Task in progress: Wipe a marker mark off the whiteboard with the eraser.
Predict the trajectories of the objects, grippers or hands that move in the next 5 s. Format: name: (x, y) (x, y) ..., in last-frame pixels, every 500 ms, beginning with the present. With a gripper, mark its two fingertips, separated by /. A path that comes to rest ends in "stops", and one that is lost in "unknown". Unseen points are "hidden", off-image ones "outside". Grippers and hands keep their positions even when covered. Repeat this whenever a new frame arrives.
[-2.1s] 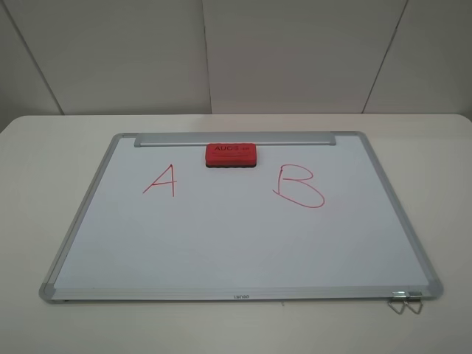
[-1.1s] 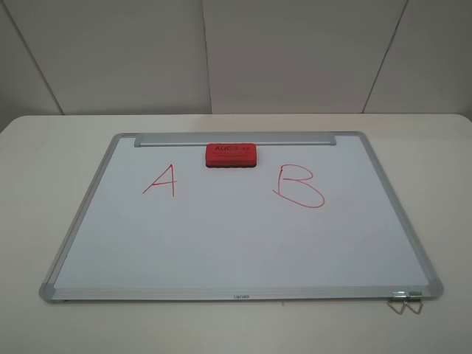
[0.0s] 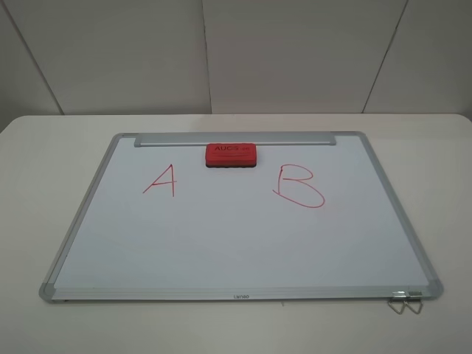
black robot gripper: outside (67, 122)/(72, 110) (169, 107)/(175, 100) (204, 146)/(208, 132) (221, 159)/(225, 141) (223, 161)/(225, 144) (225, 168)/(226, 150) (228, 170)/(229, 153) stops

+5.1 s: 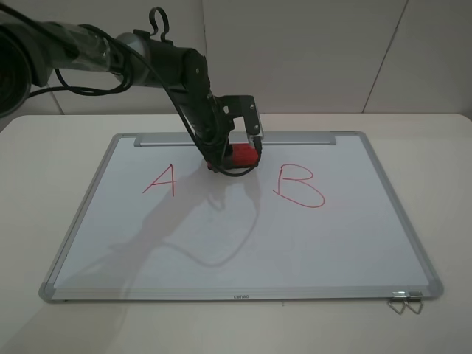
red whiteboard eraser: (233, 156) (218, 153) (204, 149) (175, 157) (158, 171) (139, 178) (127, 174) (142, 177) (171, 179) (192, 179) (176, 178)
black robot gripper: (229, 167)/(229, 153) (221, 161)/(210, 149) (212, 154)/(190, 145) (188, 163)/(160, 154) (172, 176)/(142, 168) (154, 182)/(124, 176) (141, 178)/(113, 171) (154, 183)/(129, 174) (182, 186)/(159, 176) (202, 187)/(179, 176) (187, 185)/(163, 175)

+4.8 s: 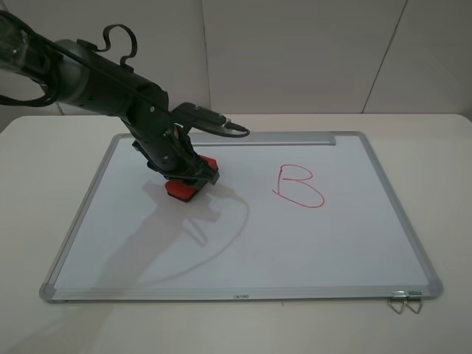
red whiteboard eraser: (192, 178) (144, 178) (159, 193) (178, 214) (155, 223) (129, 227) (114, 232) stops
black robot gripper: (203, 185)/(179, 175) (155, 185)/(131, 175) (169, 203)/(146, 191) (189, 223)/(162, 211) (169, 229)/(138, 222) (145, 231)/(110, 229) (133, 234)/(87, 234) (134, 221)/(83, 221) (107, 181)/(79, 179) outside outside

